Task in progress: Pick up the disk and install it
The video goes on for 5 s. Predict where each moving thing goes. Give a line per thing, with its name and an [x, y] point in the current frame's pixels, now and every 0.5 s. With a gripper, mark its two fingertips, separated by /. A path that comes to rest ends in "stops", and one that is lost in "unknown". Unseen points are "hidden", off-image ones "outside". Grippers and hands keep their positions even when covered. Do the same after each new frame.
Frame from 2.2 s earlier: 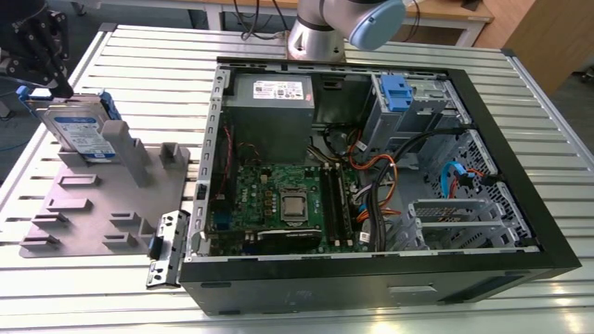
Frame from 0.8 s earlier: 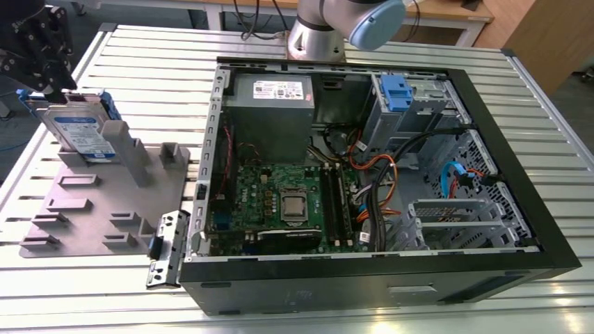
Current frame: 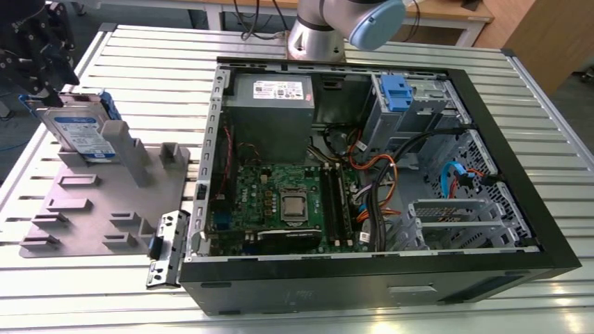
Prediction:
black robot gripper: [56, 107]/[74, 83] [56, 107]/[74, 84] [58, 109]/[74, 86] [61, 113]/[75, 91] [64, 118]/[77, 95] [67, 119]/[78, 97] [68, 118]/[79, 98] [70, 117]/[78, 100] stops

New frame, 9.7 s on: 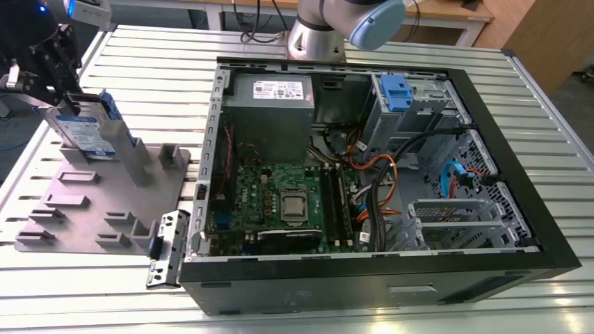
hard disk in blue caddy: [84, 125] [82, 121] [80, 116] [77, 111] [75, 109] [74, 108] [74, 107] [74, 106] [71, 101] [68, 95] [65, 89]
black robot gripper: [71, 114]/[76, 103] [67, 109]/[72, 98] [63, 103]/[69, 92] [59, 97]/[65, 87] [57, 95]/[63, 85] [56, 93]/[61, 82] [55, 92]/[61, 82] [54, 91]/[60, 81] [50, 86]/[56, 75] [45, 78]/[51, 68] [40, 70]/[46, 59]

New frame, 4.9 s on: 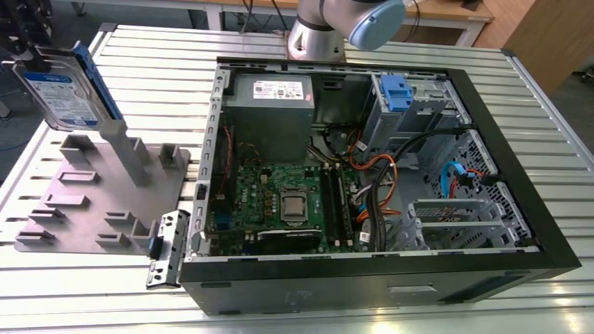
hard disk in blue caddy: [66, 90] [62, 83] [59, 76] [56, 70] [55, 69] [54, 67] [53, 66] [53, 64] [52, 63] stops
black robot gripper: [41, 71]/[47, 61] [35, 63]/[41, 53] [29, 54]/[35, 44] [24, 47]/[30, 37] [22, 45]/[29, 35] [21, 43]/[27, 33] [20, 41]/[26, 31] [19, 40]/[25, 29] [17, 38]/[24, 28] stops

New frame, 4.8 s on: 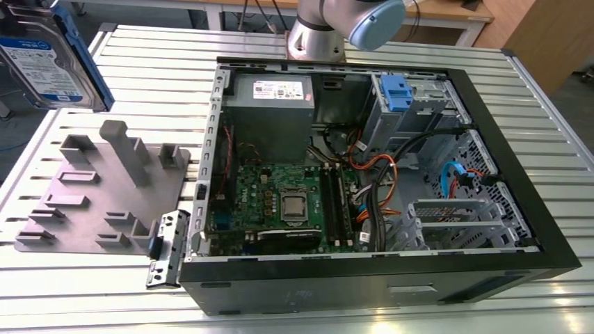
hard disk in blue caddy: [51, 60] [49, 58] [48, 55] [46, 52] [44, 49] [41, 43] [36, 35] [32, 26] [30, 23] stops
black robot gripper: [16, 35]/[22, 25] [13, 32]/[20, 22] [11, 29]/[18, 19] [9, 26]/[15, 16] [7, 23]/[13, 12] outside outside outside outside outside outside

